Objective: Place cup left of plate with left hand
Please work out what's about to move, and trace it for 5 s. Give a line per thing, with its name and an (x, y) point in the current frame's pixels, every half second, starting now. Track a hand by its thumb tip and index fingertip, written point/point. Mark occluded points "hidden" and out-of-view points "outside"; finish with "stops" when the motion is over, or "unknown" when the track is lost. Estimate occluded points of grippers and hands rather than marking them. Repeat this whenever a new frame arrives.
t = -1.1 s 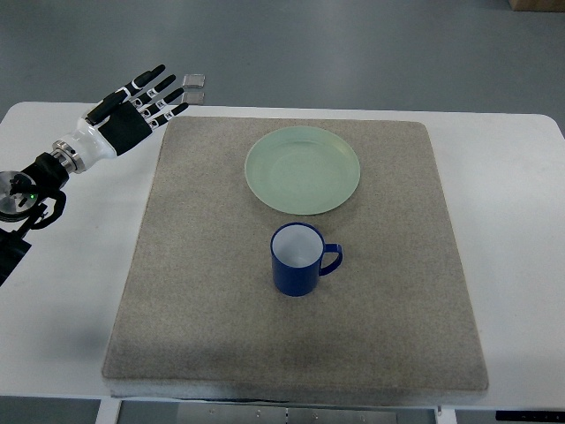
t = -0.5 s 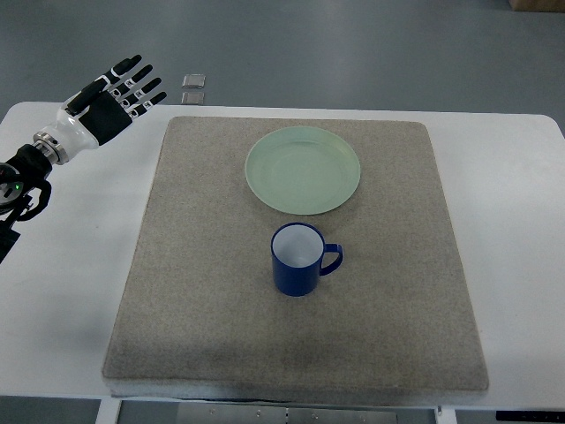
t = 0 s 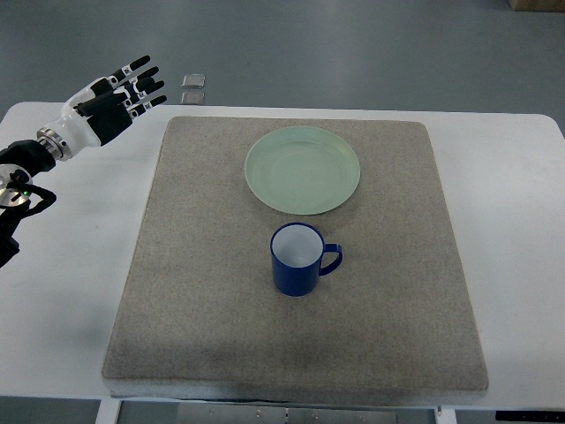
blue mug with white interior: (301, 259) (301, 259) (301, 259) (301, 259) (301, 259) (301, 259) (301, 259) (301, 254) (295, 235) (226, 150) (189, 141)
black and white five-fingered robot hand: (153, 81)/(148, 57) (184, 139)/(191, 85) (227, 211)/(243, 148) (266, 269)/(290, 200) (286, 281)/(313, 212) (291, 278)/(317, 213) (294, 279)/(320, 222) (295, 272)/(321, 221) (290, 250)/(315, 202) (227, 162)/(238, 112) (196, 147)/(195, 104)

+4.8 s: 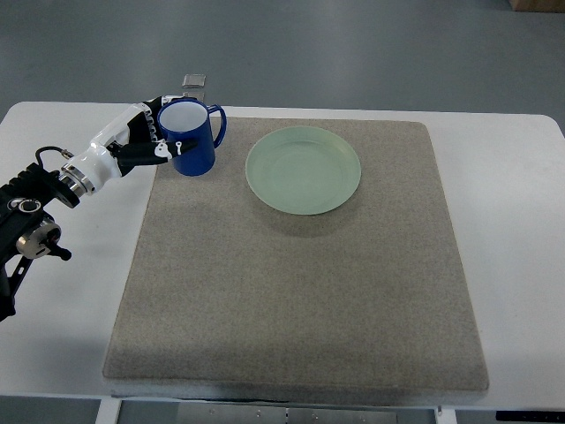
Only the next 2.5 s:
blue mug with white interior: (190, 137) (187, 146) (191, 152) (196, 156) stops
black and white five-fingered robot hand: (196, 144)/(198, 99) (195, 151)/(192, 109) (199, 160)/(195, 116) (190, 148)/(171, 89) (145, 87)/(141, 47) (134, 49)/(145, 33)

